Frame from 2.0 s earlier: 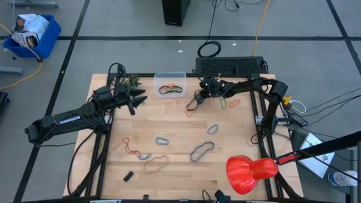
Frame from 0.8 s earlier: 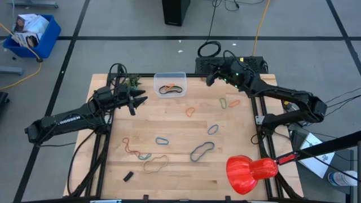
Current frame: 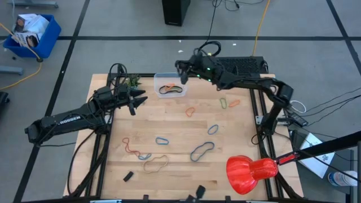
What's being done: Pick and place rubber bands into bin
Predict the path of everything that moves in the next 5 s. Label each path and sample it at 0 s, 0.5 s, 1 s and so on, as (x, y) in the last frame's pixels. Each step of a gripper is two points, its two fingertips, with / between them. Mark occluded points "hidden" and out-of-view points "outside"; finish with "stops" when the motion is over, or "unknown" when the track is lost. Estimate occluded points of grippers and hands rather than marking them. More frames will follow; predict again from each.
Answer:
black rubber band: (178, 70) (174, 82) (173, 83) stops
robot's right gripper: (178, 61)/(178, 61) (176, 75)/(176, 75) (177, 77)/(177, 77) (176, 78)/(177, 77) (176, 79)/(178, 77) (176, 82)/(178, 79) (183, 83)/(184, 80) (187, 100)/(187, 98) (187, 105)/(187, 102) stops

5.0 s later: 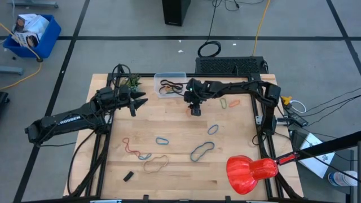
orange rubber band: (190, 112) (190, 112) (190, 112) (186, 97) (181, 83) (177, 69) (173, 81) (173, 85) (174, 87) stops
robot's right gripper: (188, 106)/(188, 101) (190, 109)/(190, 105) (191, 108)/(191, 107) (185, 98)/(185, 98) (182, 78)/(182, 78) (180, 63)/(180, 63) (173, 75)/(173, 75) (178, 81)/(178, 81) (180, 84)/(180, 84) (179, 84)/(179, 83) (181, 78)/(183, 74)

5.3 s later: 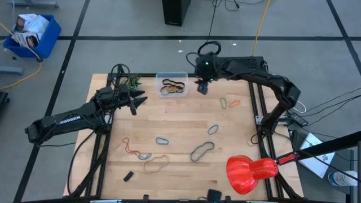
green rubber band: (223, 103) (223, 103) (223, 103) (223, 103) (223, 103) (223, 103) (216, 84) (209, 70) (197, 71) (181, 77) (179, 86)
robot's right gripper: (195, 82)/(197, 78) (216, 96)/(218, 92) (221, 96)/(224, 94) (223, 99)/(227, 97) (225, 103)/(226, 102) (224, 101)/(224, 101) (212, 79)/(212, 79) (212, 65)/(212, 65) (200, 64)/(200, 64) (179, 71)/(179, 71) (179, 83)/(179, 83)

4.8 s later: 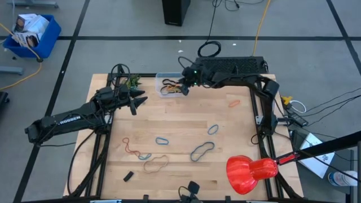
robot's right gripper: (179, 80)/(179, 80) (179, 83)/(179, 83) (179, 83)/(180, 83) (179, 84)/(181, 81) (192, 83)/(194, 80) (218, 86)/(221, 83) (227, 96)/(230, 94) (236, 99)/(239, 97) (235, 100)/(238, 99) (236, 100)/(238, 100) (238, 100)/(240, 100)

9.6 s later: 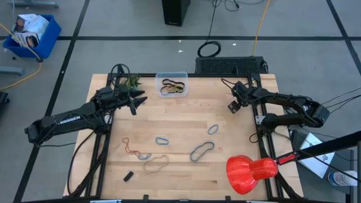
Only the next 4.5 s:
robot's right gripper: (235, 103)/(241, 99) (236, 103)/(243, 100) (237, 106)/(241, 105) (241, 105)/(241, 105) (235, 102)/(235, 102) (230, 96)/(230, 96) (232, 97)/(235, 96) (234, 101)/(240, 99) (236, 101)/(243, 100) (237, 103)/(240, 103)

